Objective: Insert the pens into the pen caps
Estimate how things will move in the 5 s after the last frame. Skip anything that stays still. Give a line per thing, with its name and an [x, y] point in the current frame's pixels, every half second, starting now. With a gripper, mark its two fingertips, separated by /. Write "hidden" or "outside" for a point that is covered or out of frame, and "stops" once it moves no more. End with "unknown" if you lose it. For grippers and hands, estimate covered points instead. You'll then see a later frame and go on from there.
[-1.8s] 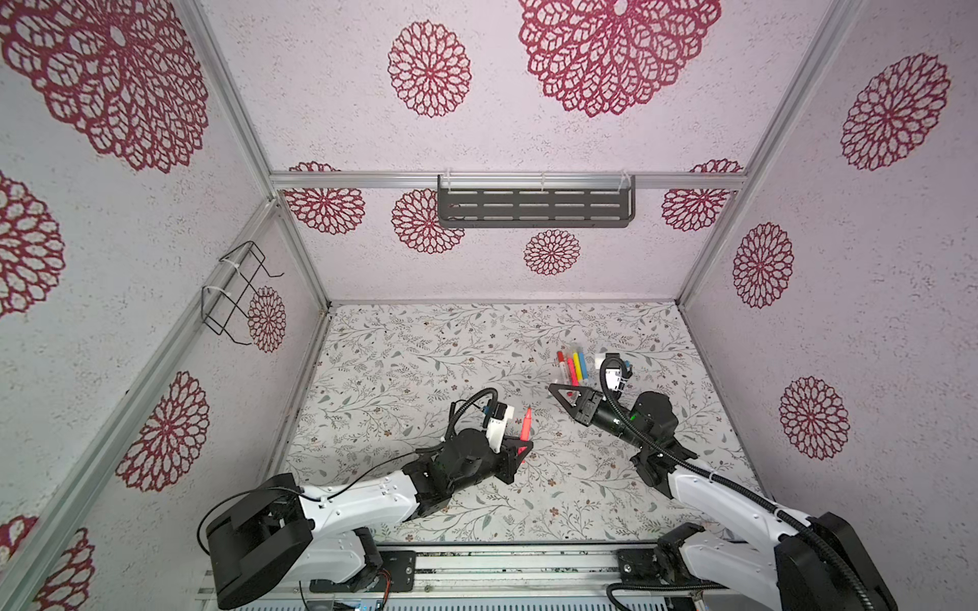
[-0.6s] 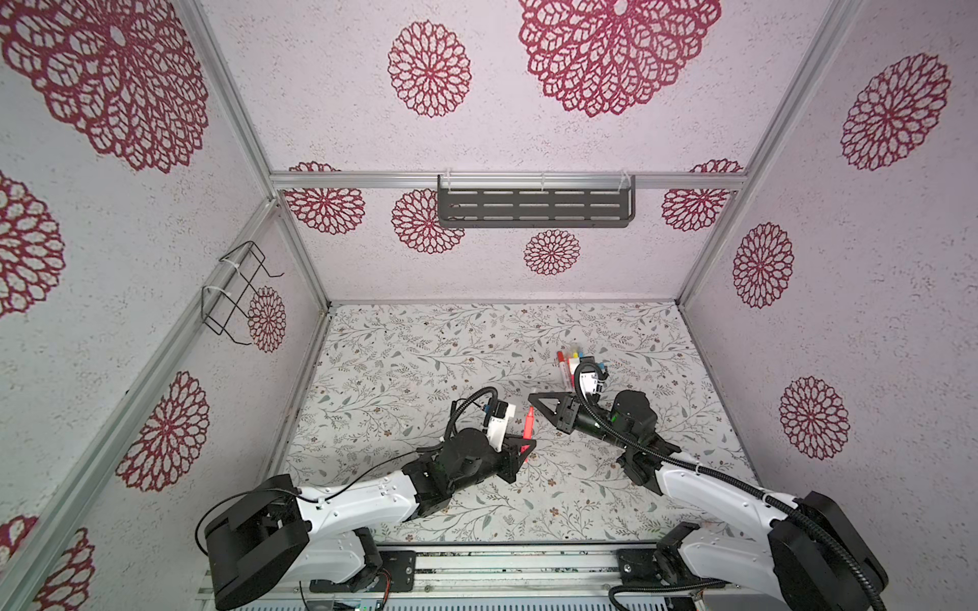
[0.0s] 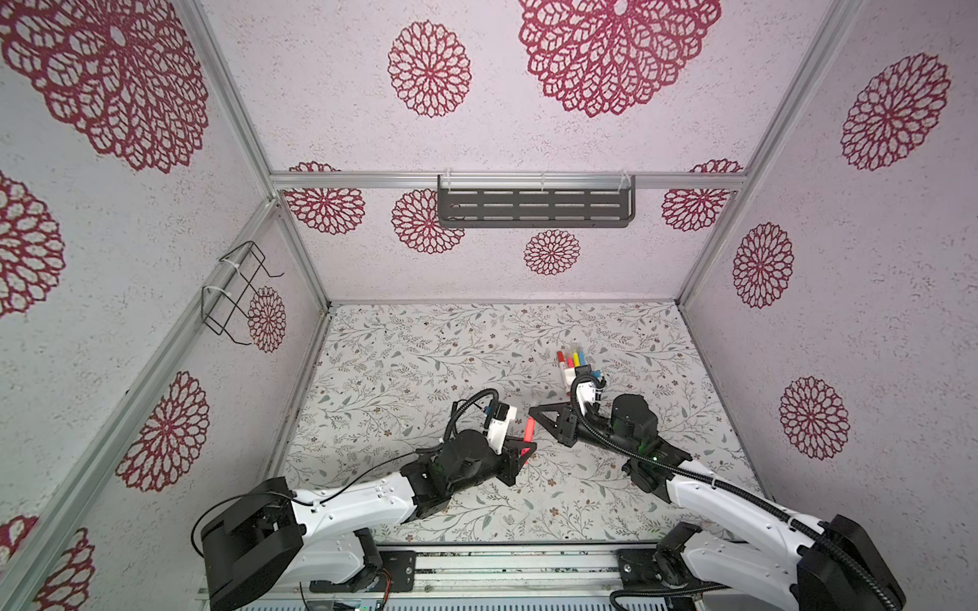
pink highlighter pen: [529, 432] [528, 432] [528, 431] [526, 432] [520, 439] [513, 446] [514, 434] [516, 393] [522, 370] [543, 371] [559, 374]
robot's left gripper: [530, 443]/[534, 445] [530, 442]/[535, 445] [530, 443]/[535, 445] [529, 442]/[534, 445] [520, 450]/[525, 452] [513, 456]/[517, 459] [515, 426]/[520, 428] [523, 398]/[528, 398] [523, 383]/[528, 382] [541, 375]/[553, 373] [533, 379]/[548, 377]
robot's right gripper: [530, 411]/[532, 410] [537, 415]/[546, 409] [526, 393]/[535, 390] [524, 399]/[527, 398] [517, 412]/[521, 411] [509, 421]/[512, 420] [533, 428]/[551, 422] [607, 418]/[637, 420] [605, 427]/[636, 428] [594, 429]/[624, 428] [594, 427]/[624, 426]

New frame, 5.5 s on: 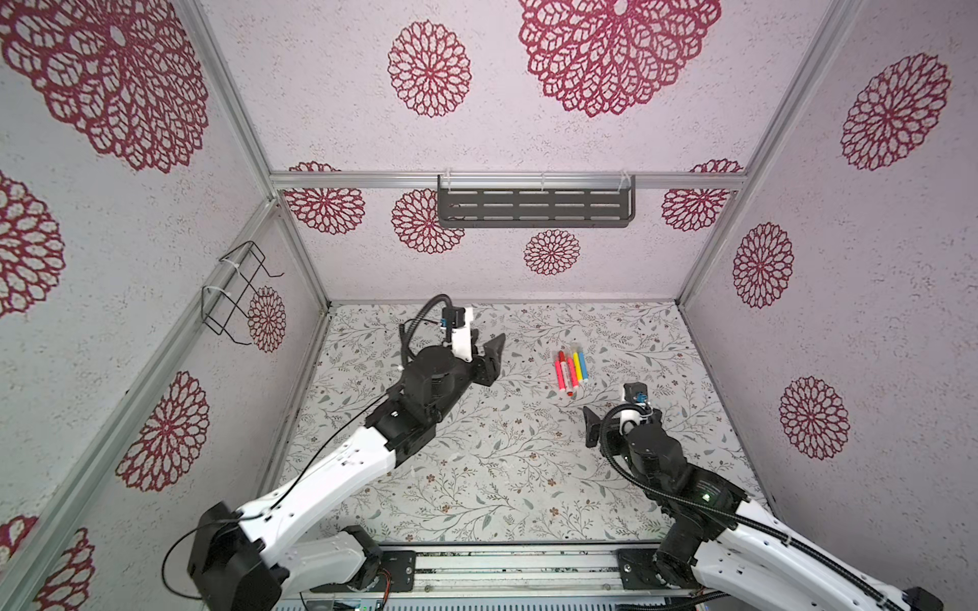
robot's left gripper: [478, 332]/[503, 337] [346, 363]/[394, 354] [331, 409]/[372, 398] [336, 415]/[378, 405] [309, 438]/[352, 415] [304, 431]/[344, 407] [323, 410]/[361, 393] [349, 388]/[388, 383] [329, 372]/[367, 362] stops
robot's right gripper: [584, 410]/[628, 404] [598, 392]/[644, 389] [627, 412]/[671, 416] [649, 410]/[693, 423] [671, 408]/[713, 430] [683, 395]/[720, 419] [684, 388]/[721, 411] [622, 396]/[662, 398] [639, 382]/[679, 390] [644, 389]/[684, 400] [638, 385]/[678, 393]

